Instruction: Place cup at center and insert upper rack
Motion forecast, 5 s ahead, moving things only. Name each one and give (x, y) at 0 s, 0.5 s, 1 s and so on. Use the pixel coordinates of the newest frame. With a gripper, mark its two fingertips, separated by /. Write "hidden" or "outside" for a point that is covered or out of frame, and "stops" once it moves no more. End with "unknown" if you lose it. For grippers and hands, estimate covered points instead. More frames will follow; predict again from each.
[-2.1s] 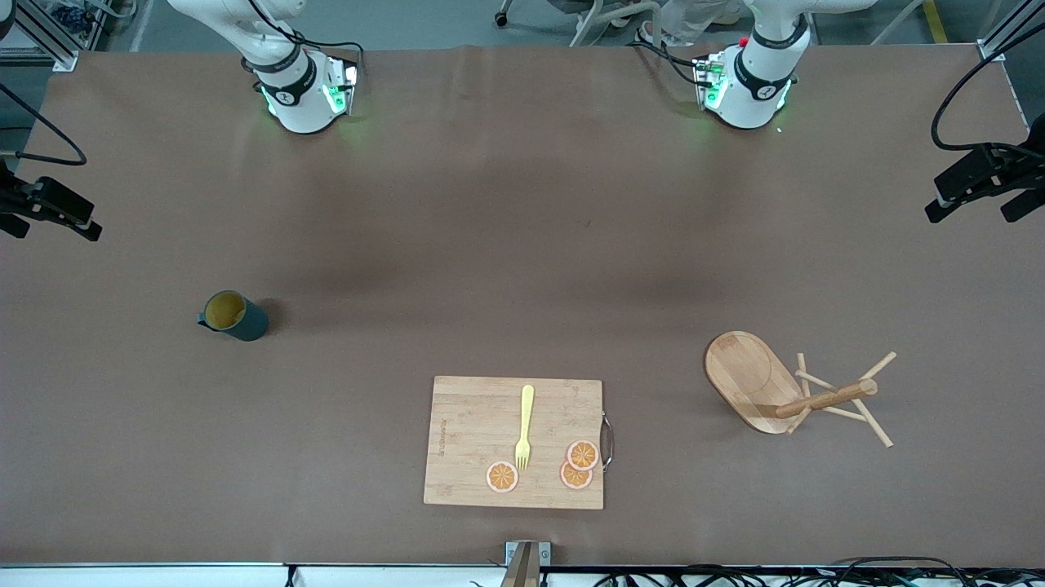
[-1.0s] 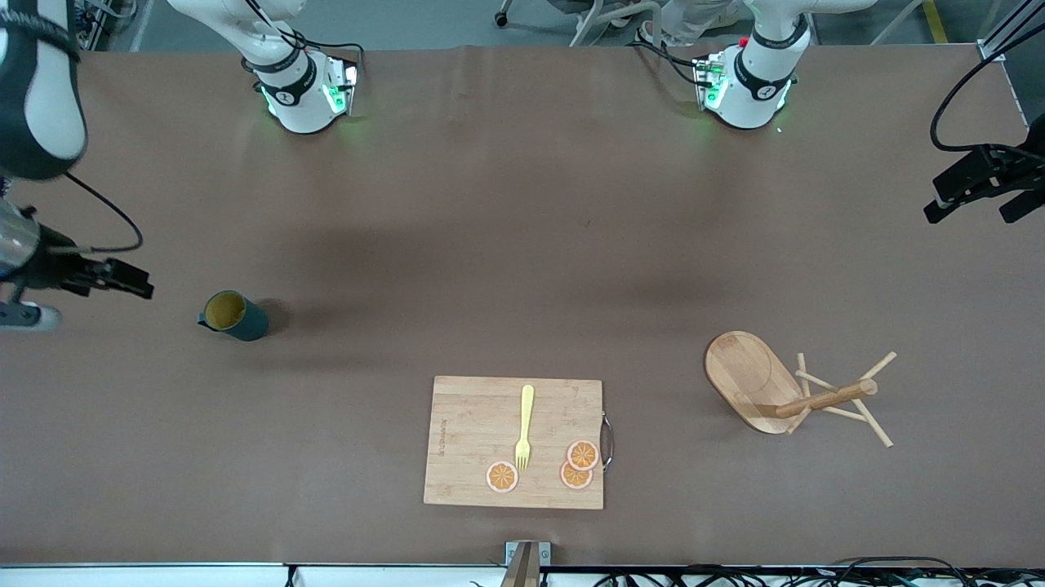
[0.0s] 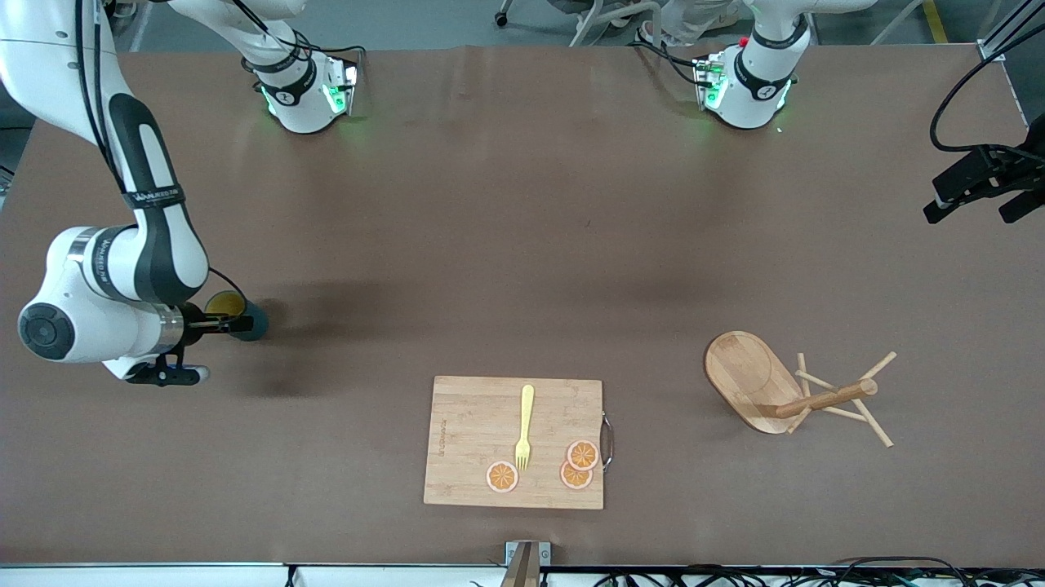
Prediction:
teal mug: (235, 316) (235, 316) (237, 316) (238, 316) (264, 332) (318, 338) hidden hidden hidden hidden (554, 251)
robot's left gripper: (931, 217)/(1001, 217) (931, 217)/(1001, 217) (931, 217)/(1001, 217) (931, 217)/(1001, 217) (931, 217)/(1001, 217) (931, 217)/(1001, 217) (931, 217)/(1001, 217) (931, 217)/(1001, 217) (931, 219)/(1001, 218) (924, 226)/(993, 225) (904, 233)/(972, 233)
robot's right gripper: (203, 320)/(247, 321) (219, 317)/(261, 317) (234, 308)/(260, 309) (246, 308)/(248, 308) (265, 326)/(267, 326) (366, 315)/(368, 314) (478, 274)/(481, 273) (527, 257)/(529, 258) (558, 240)/(560, 240) (565, 237)/(567, 237) (567, 233)/(570, 233)

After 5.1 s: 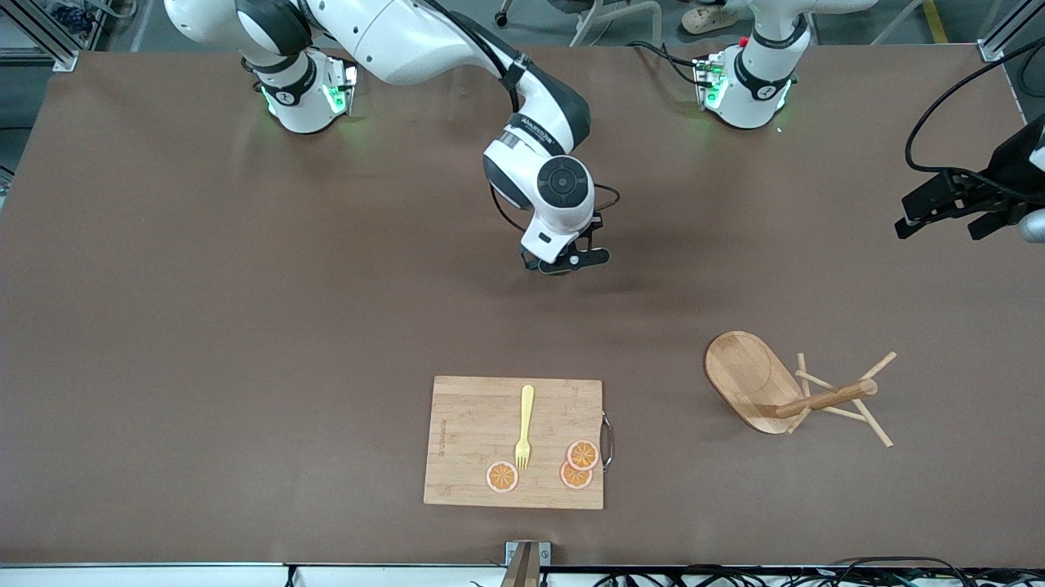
robot's left gripper: (901, 232)/(969, 233) (860, 236)/(925, 241) (855, 238)/(919, 244) (810, 234)/(873, 235) (707, 205)/(769, 204) (589, 166)/(650, 160) (499, 156)/(550, 141) (469, 161)/(512, 141) (461, 173)/(500, 152) (470, 199)/(506, 177) (476, 223)/(510, 201)
robot's right gripper: (567, 233)/(571, 233) (562, 235)/(592, 229) (541, 232)/(586, 224) (388, 285)/(444, 287) (232, 331)/(289, 336) (88, 316)/(150, 323) (10, 287)/(78, 291) outside/(62, 273) (10, 247)/(79, 252) (14, 241)/(84, 245) (18, 240)/(87, 244)

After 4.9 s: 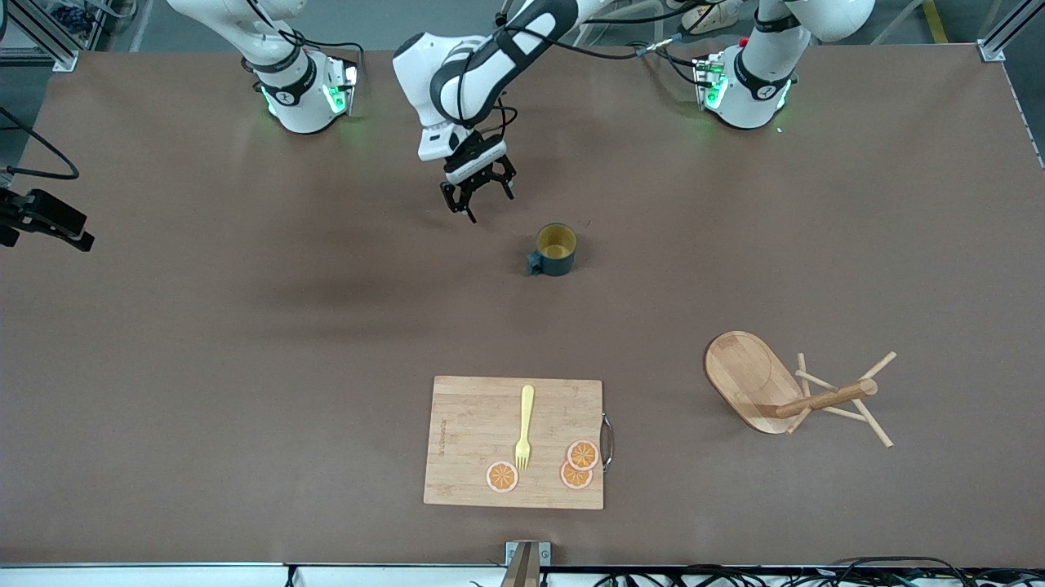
robot's left gripper: (475, 220)/(509, 198) (482, 229)/(515, 207) (486, 238)/(520, 216) (488, 263)/(522, 242) (490, 277)/(525, 257) (492, 278)/(527, 258) (493, 279)/(528, 260) (493, 281)/(528, 261) (495, 285)/(531, 265) stops

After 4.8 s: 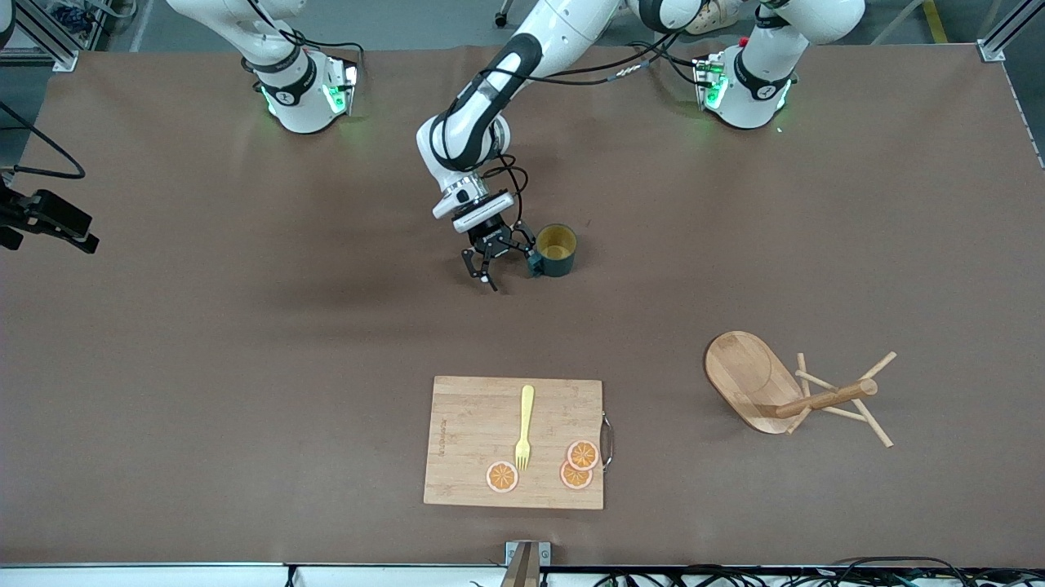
teal mug: (554, 251) (553, 258) (548, 264) (543, 268) (539, 259) (534, 249) (561, 244) (603, 249) (626, 257) (670, 272) (710, 286)
robot's left gripper: (498, 290)/(533, 270) (504, 295)/(535, 277) (514, 295)/(531, 285) (521, 291)/(523, 290) (510, 285)/(512, 284) (501, 275)/(503, 274) (525, 274)/(527, 272) (566, 279)/(568, 276) (599, 286)/(600, 283) (654, 309)/(655, 307) (708, 331)/(709, 328)

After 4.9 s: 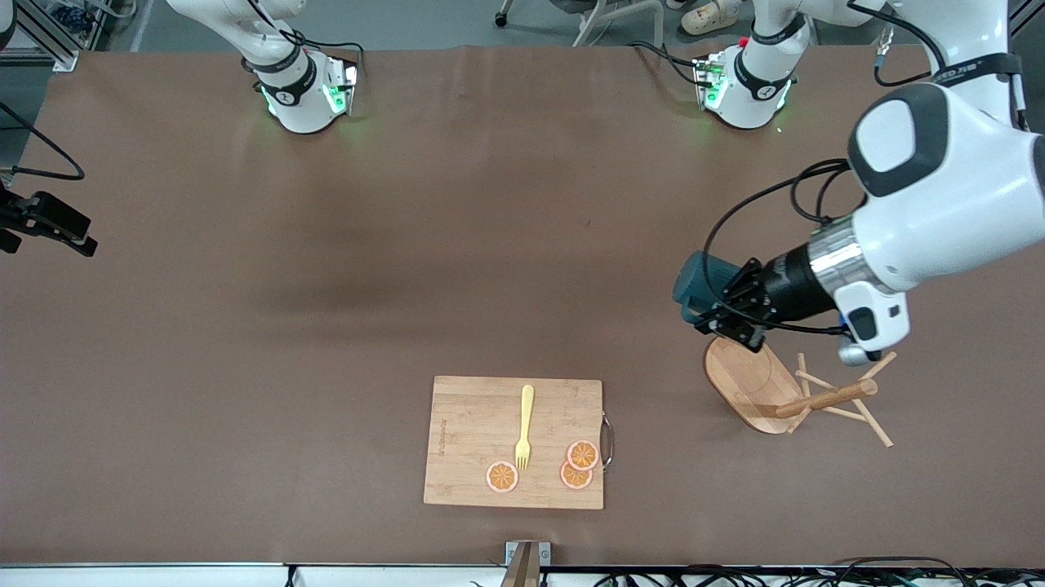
teal mug: (705, 284) (735, 297) (749, 309) (762, 320) (769, 330) (777, 340) (785, 349) (793, 354) (797, 357) stops
robot's left gripper: (700, 329)/(700, 326) (733, 341)/(733, 338) (744, 351)/(744, 348) (763, 361)/(763, 358) (764, 373)/(764, 370) (769, 382)/(769, 379) (782, 387)/(782, 384) (792, 390)/(792, 387) (800, 392)/(799, 390) (803, 407)/(801, 379) (820, 420)/(818, 374)

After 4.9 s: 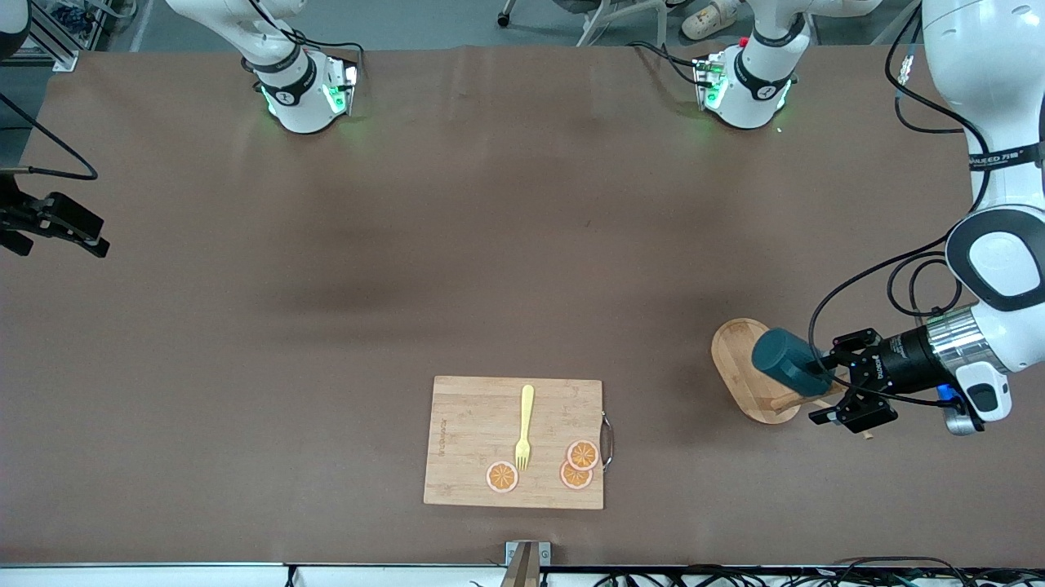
robot's left gripper: (814, 419)/(811, 372) (839, 418)/(844, 373) (878, 366)/(912, 336) (959, 272)/(1017, 261) (970, 211)/(1035, 210) (950, 206)/(1018, 208) (944, 207)/(1012, 210) (937, 207)/(1006, 211) (936, 210)/(1009, 213) (919, 211)/(995, 216) (919, 211)/(995, 216)

